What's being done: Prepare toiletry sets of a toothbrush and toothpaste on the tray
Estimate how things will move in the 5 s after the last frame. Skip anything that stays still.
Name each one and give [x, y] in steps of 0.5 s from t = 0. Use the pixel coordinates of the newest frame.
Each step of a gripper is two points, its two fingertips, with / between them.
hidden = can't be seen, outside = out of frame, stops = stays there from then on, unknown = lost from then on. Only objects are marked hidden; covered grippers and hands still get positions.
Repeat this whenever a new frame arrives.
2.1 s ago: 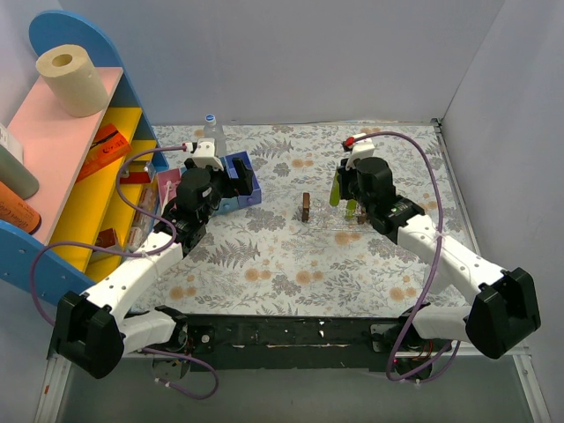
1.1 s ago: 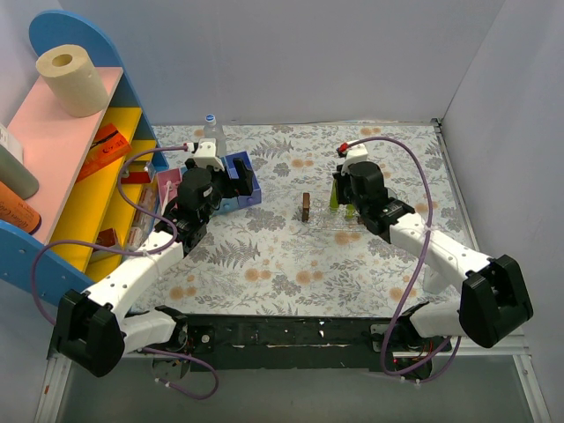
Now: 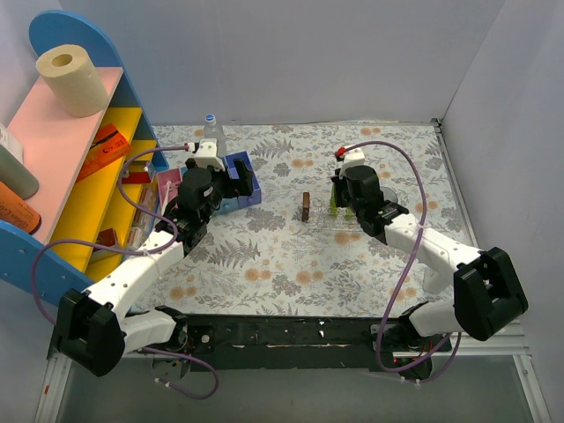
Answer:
robot's left gripper: [221, 170]/[252, 171] [221, 170]/[252, 171] [221, 170]/[252, 171] [221, 170]/[252, 171] [215, 172]/[247, 171] [184, 174]/[215, 168] [164, 192]/[187, 188] [159, 199]/[176, 198] [160, 201]/[173, 200] [165, 208]/[174, 208] [164, 208]/[170, 208]
robot's right gripper: [337, 186]/[337, 186] [337, 186]/[338, 186] [332, 188]/[346, 185] [330, 187]/[351, 181] [331, 182]/[354, 177] [352, 169]/[374, 167] [384, 182]/[405, 182] stops

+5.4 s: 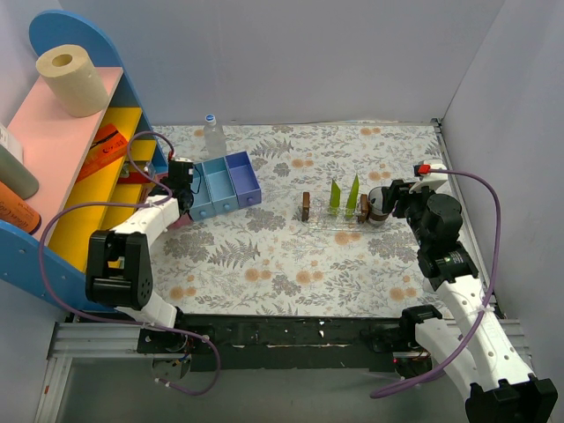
pink toothbrush: hidden hidden hidden [205, 167] [266, 166] [294, 187] [311, 207] [311, 216] [307, 213] stops
robot's left gripper: [165, 207]/[170, 208] [165, 203]/[168, 203] [166, 193]/[169, 193] [197, 183]/[201, 183] [249, 186]/[251, 187] [272, 206]/[274, 208] [285, 222]/[286, 224] [281, 227]/[282, 229] [279, 224]/[279, 226] stops
robot's right gripper: [384, 186]/[405, 185] [384, 186]/[405, 185] [384, 187]/[404, 185] [382, 178]/[404, 175] [345, 165]/[362, 154] [325, 162]/[334, 158] [322, 176]/[329, 164] [325, 192]/[329, 176] [327, 204]/[329, 190] [327, 202]/[328, 192] [327, 200]/[327, 195]

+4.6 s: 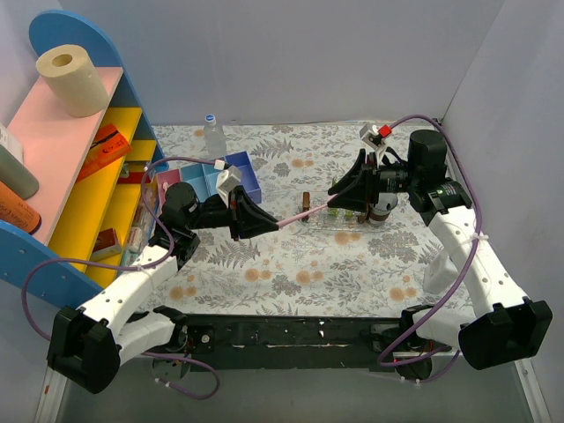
pink toothbrush: [307, 212] [307, 211] [307, 207] [307, 201] [328, 189] [339, 184] [340, 185] [336, 187] [332, 189] stops
robot's left gripper: [279, 223]/[279, 225] [278, 222]/[279, 224] [277, 216]/[279, 224] [262, 195]/[277, 215] [249, 185]/[270, 204] [249, 187]/[270, 206] [250, 189]/[271, 208] stops
robot's right gripper: [327, 202]/[327, 192] [327, 201]/[327, 196] [327, 200]/[327, 195] [332, 192]/[334, 188] [347, 180]/[351, 178] [352, 177]/[357, 176] [349, 177]/[354, 176] [341, 182]/[347, 180] [338, 181]/[343, 179] stops

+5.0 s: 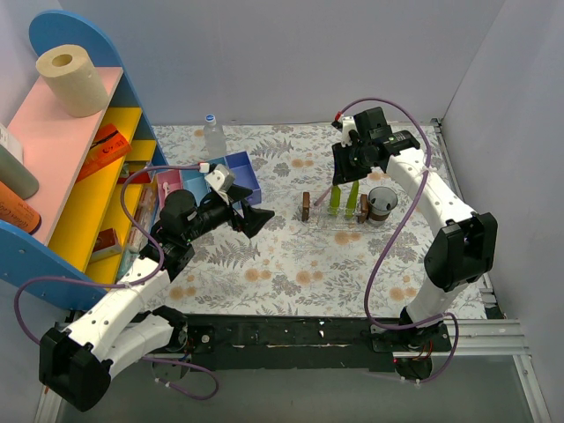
robot's left gripper: [253, 191]/[275, 211] [254, 192]/[275, 212] [255, 193]/[276, 213] [255, 194]/[276, 214] [255, 194]/[277, 215] [255, 194]/[277, 215] [256, 195]/[277, 214] [247, 192]/[270, 206] [207, 190]/[233, 190] [170, 183]/[183, 178] [164, 204]/[175, 200]
robot's right gripper: [334, 182]/[340, 181] [332, 181]/[337, 180] [331, 181]/[336, 180] [328, 182]/[339, 179] [325, 183]/[342, 178] [324, 183]/[344, 177] [330, 176]/[350, 170] [336, 168]/[356, 162] [343, 163]/[365, 154] [350, 172]/[374, 162] [357, 171]/[381, 159]

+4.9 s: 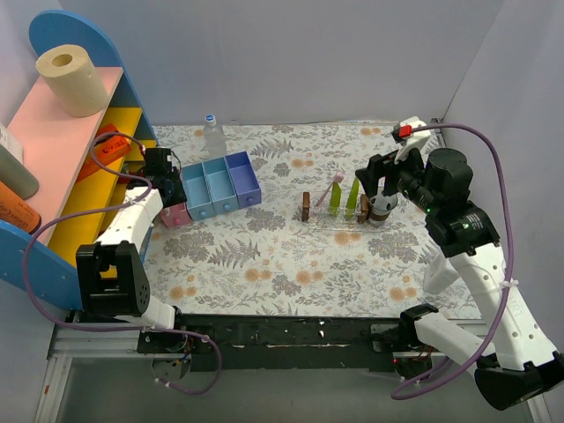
white toothbrush: hidden hidden hidden hidden hidden hidden hidden [217, 172] [243, 162] [264, 173] [269, 177]
robot's left gripper: [167, 204]/[178, 200] [162, 208]/[172, 205] [163, 210]/[169, 208] [165, 209]/[169, 208] [164, 210]/[169, 208] [164, 204]/[169, 203] [176, 199]/[181, 198] [208, 194]/[213, 194] [231, 180]/[235, 182] [248, 193]/[252, 196] [253, 196]/[257, 199]
robot's right gripper: [357, 170]/[382, 159] [358, 174]/[382, 164] [359, 173]/[383, 162] [359, 174]/[384, 163] [360, 173]/[384, 163] [360, 173]/[384, 163] [359, 173]/[384, 163] [353, 173]/[378, 163] [337, 163]/[359, 154] [298, 149]/[313, 145] [282, 154]/[296, 151]

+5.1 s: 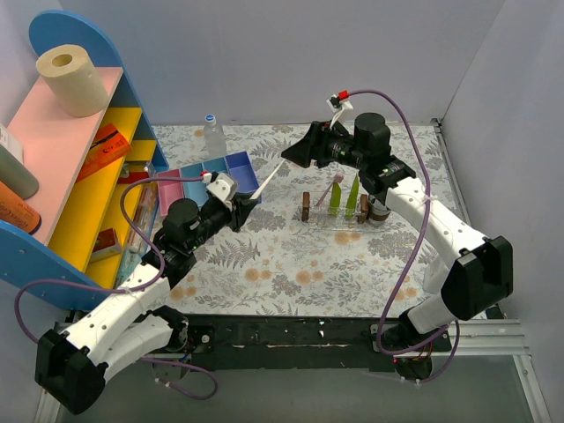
white toothbrush: [269, 178] [269, 180] [269, 180] [270, 180] [276, 182] [312, 174] [332, 189] stops
robot's left gripper: [253, 196]/[257, 199] [254, 196]/[258, 200] [255, 197]/[259, 200] [255, 198]/[259, 201] [246, 190]/[272, 210] [230, 183]/[256, 193] [222, 182]/[250, 189] [225, 184]/[253, 192] stops
robot's right gripper: [282, 153]/[295, 150] [280, 153]/[291, 151] [282, 154]/[288, 153] [282, 152]/[286, 151] [290, 149]/[294, 148] [330, 141]/[336, 139] [348, 156]/[354, 153] [345, 164]/[351, 161] [345, 159]/[352, 156] [343, 163]/[349, 160] [341, 162]/[348, 159]

